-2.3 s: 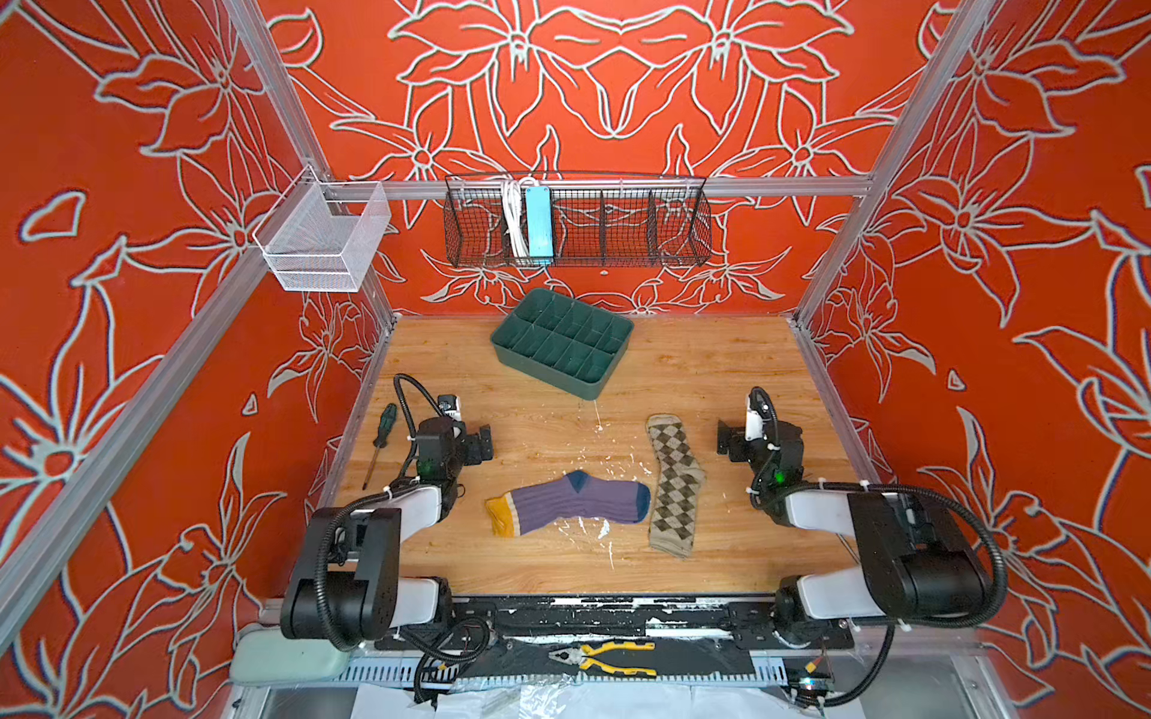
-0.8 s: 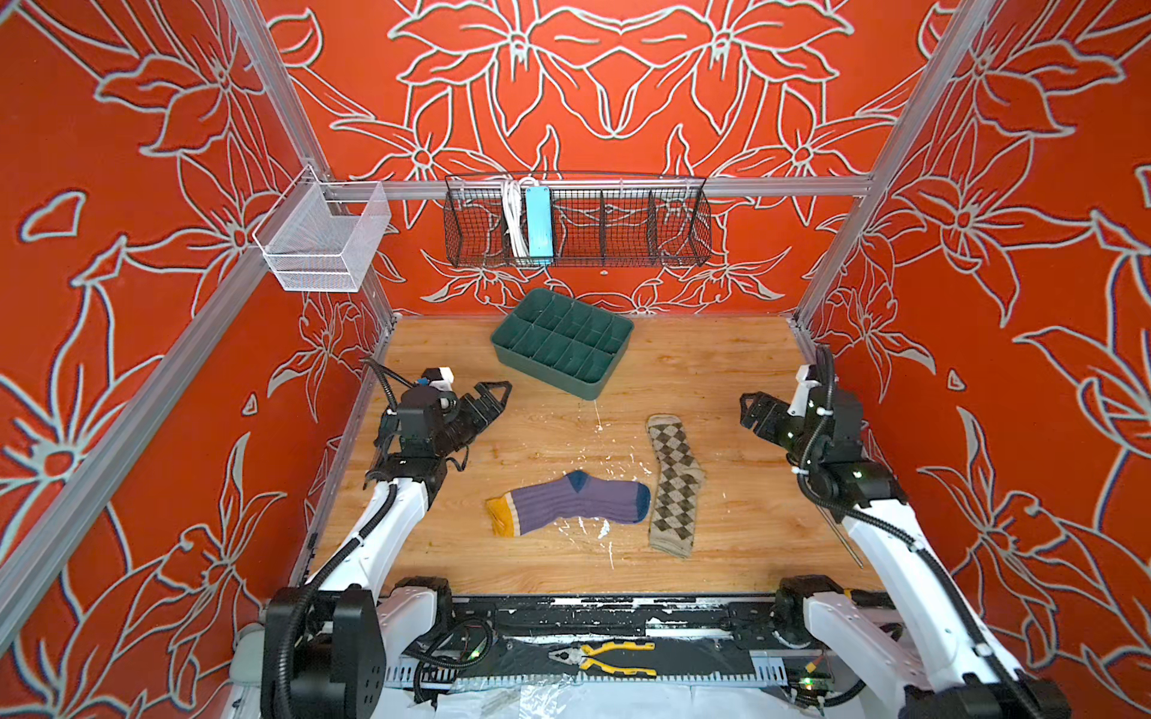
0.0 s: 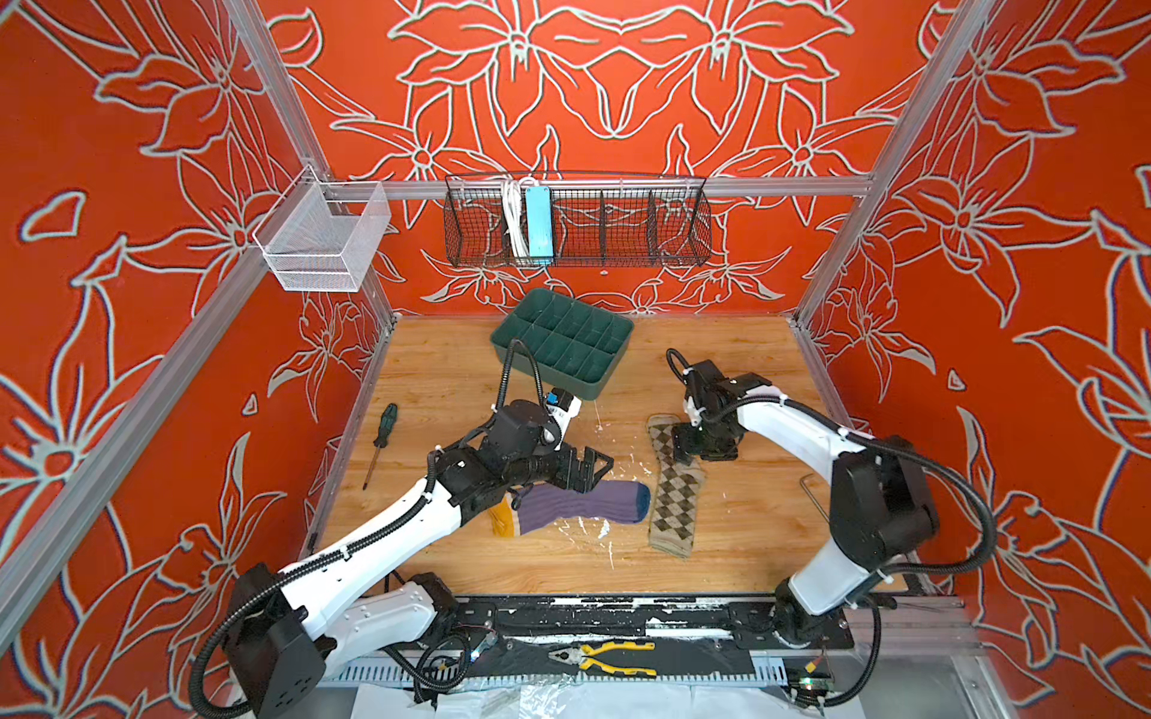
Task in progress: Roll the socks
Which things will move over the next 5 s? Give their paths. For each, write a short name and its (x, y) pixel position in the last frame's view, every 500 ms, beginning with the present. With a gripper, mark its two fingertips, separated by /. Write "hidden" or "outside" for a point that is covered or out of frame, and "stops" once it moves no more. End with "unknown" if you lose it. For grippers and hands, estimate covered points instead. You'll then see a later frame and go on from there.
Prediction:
brown argyle sock: (674, 484) (674, 482) (666, 463) (665, 460) stops
left gripper: (611, 460)/(592, 489) (606, 457)/(585, 489) (613, 497)/(579, 522) (644, 546)/(633, 568) (663, 534)/(656, 552) (668, 519)/(661, 535) (662, 507)/(655, 524) (662, 503)/(655, 521) (664, 500)/(656, 516) (660, 497)/(652, 507) (658, 496)/(649, 503)
right gripper: (676, 437)/(680, 460) (664, 435)/(671, 452) (655, 420)/(661, 433) (736, 394)/(728, 419) (747, 405)/(737, 427) (753, 426)/(753, 452) (752, 438)/(763, 468) (751, 432)/(764, 465) (745, 437)/(762, 471) (735, 452)/(742, 482) (705, 489)/(707, 514)

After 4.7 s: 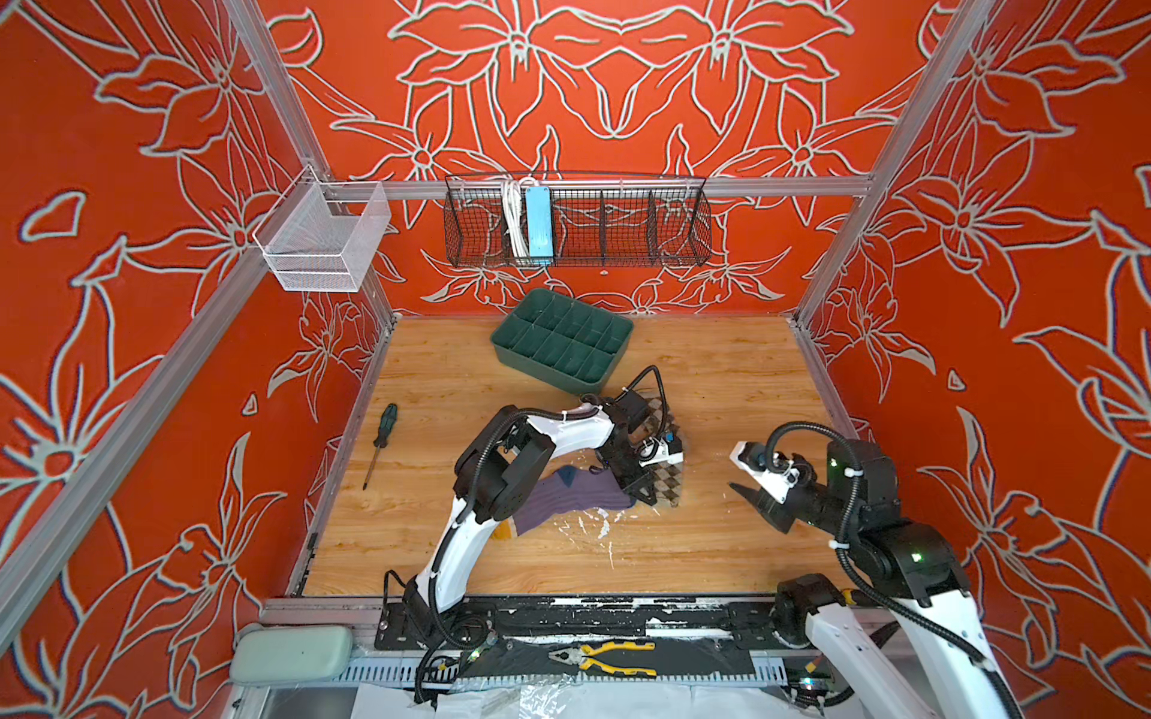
left gripper: (658, 496)/(649, 503) (658, 496)/(648, 503) (649, 491)/(638, 499) (623, 464)/(608, 480) (597, 437)/(577, 460) (628, 522)/(616, 539) (662, 529)/(653, 545) (668, 522)/(659, 536) (662, 515)/(653, 531) (660, 519)/(650, 529) (660, 512)/(651, 519)
right gripper: (730, 458)/(730, 485) (689, 500)/(693, 522) (659, 502)/(664, 519) (651, 502)/(659, 518) (644, 502)/(653, 518) (658, 506)/(666, 520) (673, 510)/(684, 523) (677, 507)/(687, 521) (688, 490)/(697, 508) (751, 417)/(765, 451) (696, 518)/(701, 541)

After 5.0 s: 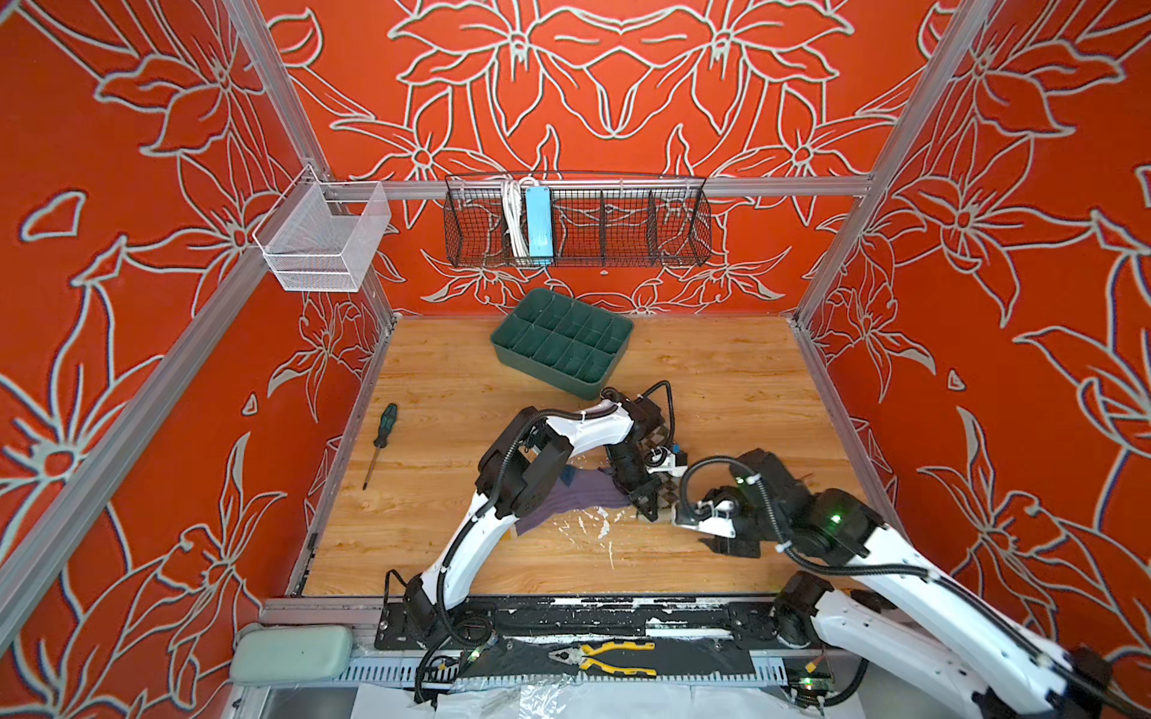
left gripper: (660, 512)/(651, 519) (656, 510)/(646, 518) (655, 509)/(644, 516) (611, 443)/(588, 464) (625, 507)/(613, 527) (660, 532)/(648, 549) (665, 525)/(655, 541) (661, 517)/(650, 534) (656, 516)/(643, 528) (658, 507)/(646, 515) (655, 504)/(644, 511)
right gripper: (696, 518)/(701, 541) (653, 516)/(660, 534) (642, 507)/(649, 523) (659, 514)/(671, 530) (673, 519)/(683, 534) (675, 515)/(686, 529) (681, 507)/(691, 522) (692, 489)/(701, 509) (740, 449)/(738, 474) (703, 505)/(705, 530) (668, 514)/(674, 534)

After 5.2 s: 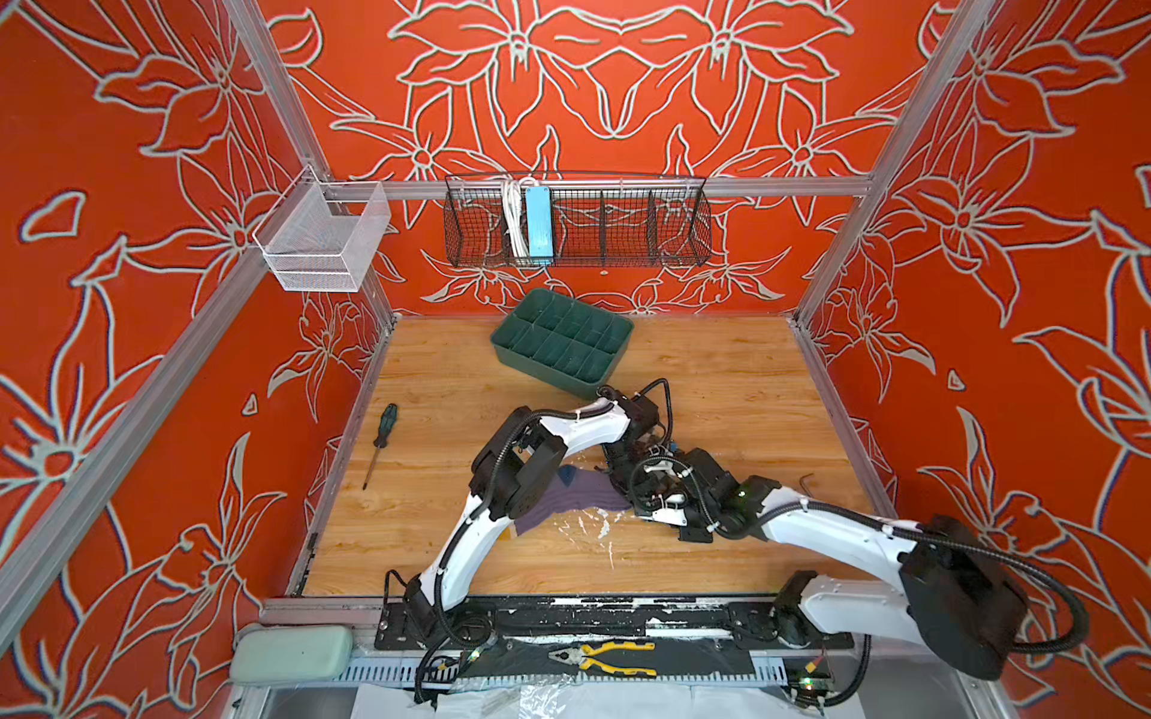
left gripper: (653, 503)/(642, 510) (622, 464)/(604, 478) (619, 493)/(598, 515) (654, 538)/(643, 556) (661, 530)/(650, 546) (658, 521)/(647, 534) (655, 512)/(644, 522) (652, 507)/(641, 514) (641, 491)/(626, 501) (628, 516)/(614, 533) (621, 551)/(608, 573)
right gripper: (656, 510)/(664, 528) (647, 518)/(656, 536) (657, 523)/(669, 538) (670, 520)/(680, 532) (681, 506)/(691, 521) (681, 511)/(690, 529) (676, 523)/(685, 543) (662, 527)/(671, 546) (656, 525)/(665, 543) (657, 522)/(667, 539) (659, 518)/(670, 534)

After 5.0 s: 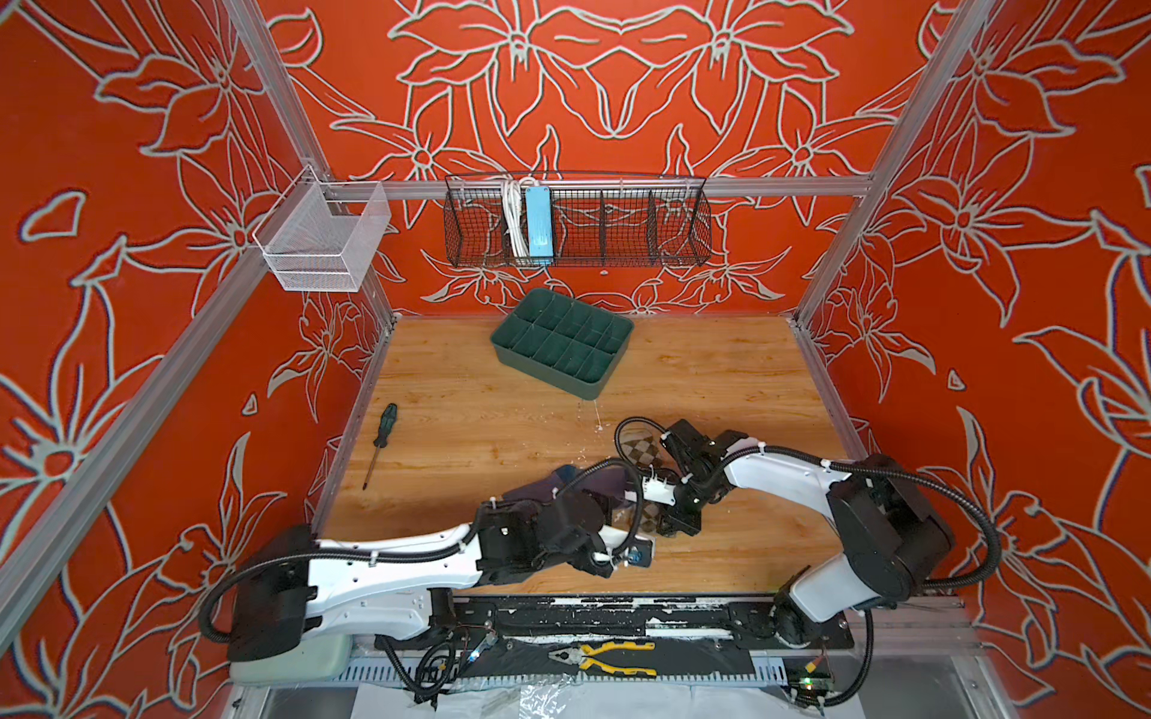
left gripper: (617, 550)/(604, 573) (659, 548)/(649, 565) (664, 529)/(655, 546) (657, 517)/(648, 535) (654, 516)/(644, 529) (652, 516)/(641, 524) (638, 500)/(621, 510) (621, 478)/(595, 493) (565, 507)/(543, 528) (631, 555)/(619, 575) (658, 537)/(647, 553)
right gripper: (658, 518)/(669, 534) (667, 518)/(677, 532) (684, 498)/(697, 516) (722, 449)/(740, 477) (694, 480)/(708, 504) (662, 517)/(672, 536) (652, 526)/(661, 544) (651, 525)/(660, 543) (649, 523)/(662, 539) (658, 523)/(669, 537) (667, 518)/(678, 532)

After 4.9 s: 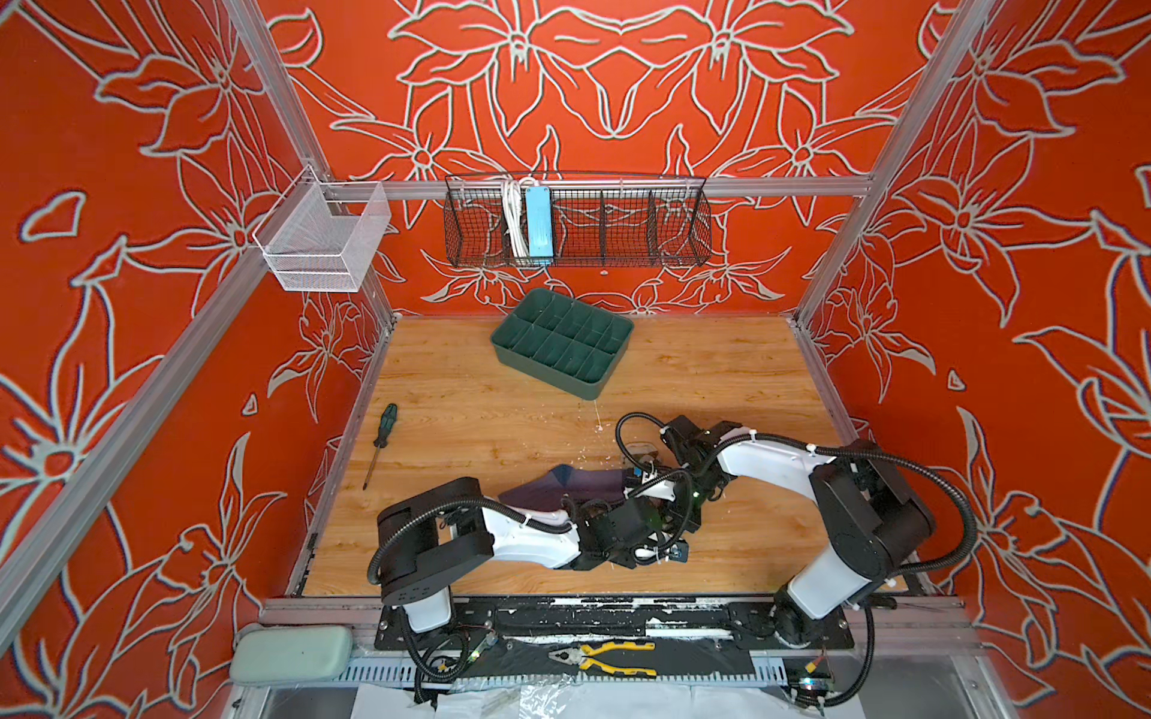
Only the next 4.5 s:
left gripper: (658, 537)/(647, 554) (656, 532)/(645, 547) (655, 527)/(644, 536) (656, 527)/(647, 534) (647, 521)/(637, 528) (617, 501)/(600, 517) (587, 480)/(563, 506) (631, 538)/(614, 557) (657, 540)/(645, 558) (656, 529)/(645, 545)
right gripper: (665, 521)/(676, 534) (684, 497)/(693, 516) (745, 453)/(755, 489) (683, 530)/(694, 552) (642, 521)/(651, 537) (645, 524)/(656, 539) (649, 526)/(661, 541) (657, 525)/(668, 538) (663, 522)/(674, 535) (679, 511)/(689, 529)

